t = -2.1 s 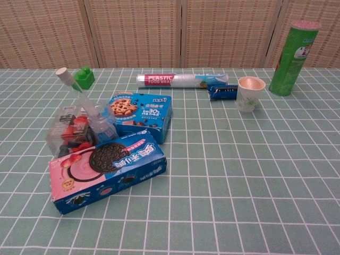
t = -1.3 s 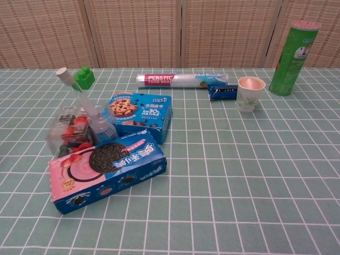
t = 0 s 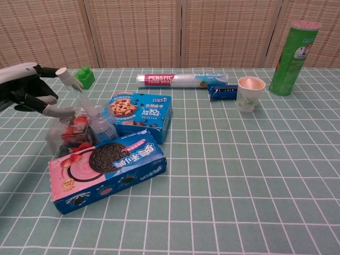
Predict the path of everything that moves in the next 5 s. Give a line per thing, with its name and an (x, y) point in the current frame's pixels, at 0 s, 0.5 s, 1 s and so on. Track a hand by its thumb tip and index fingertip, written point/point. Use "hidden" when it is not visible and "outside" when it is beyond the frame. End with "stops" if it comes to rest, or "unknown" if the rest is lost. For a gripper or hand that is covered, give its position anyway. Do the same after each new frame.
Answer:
clear test tube with white stopper: (87, 105) (87, 106) (89, 106) (89, 102) (89, 95) (80, 65) (48, 44) (19, 39) (20, 46) (15, 56) (16, 59)
left robot hand: (74, 113)/(82, 88) (95, 111)/(101, 89) (105, 105)/(105, 90) (105, 93)/(98, 84) (105, 79)/(93, 75) (95, 41)/(81, 37) (64, 15)/(47, 9) (34, 11)/(17, 7) (28, 11)/(12, 7) (32, 29)/(14, 24) (35, 36)/(18, 31)

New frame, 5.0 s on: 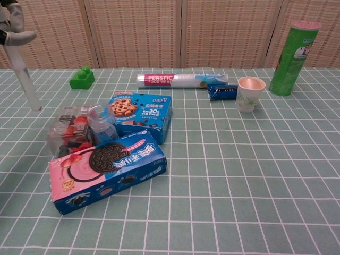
clear test tube with white stopper: (16, 59) (26, 60) (20, 60) (46, 50) (72, 53) (79, 66) (83, 81) (87, 95) (86, 103) stops
left robot hand: (35, 36)/(18, 31) (37, 29)/(20, 25) (39, 35)/(21, 31) (59, 17)/(41, 11) (87, 21)/(71, 16) (95, 40)/(80, 36) (96, 57)/(84, 53) (99, 73)/(90, 70) (98, 84)/(100, 75) (96, 106)/(100, 72) (65, 107)/(71, 71)

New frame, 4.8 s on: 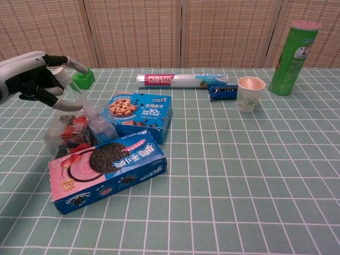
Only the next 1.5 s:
left robot hand: (82, 107)/(87, 72) (40, 107)/(48, 69) outside outside

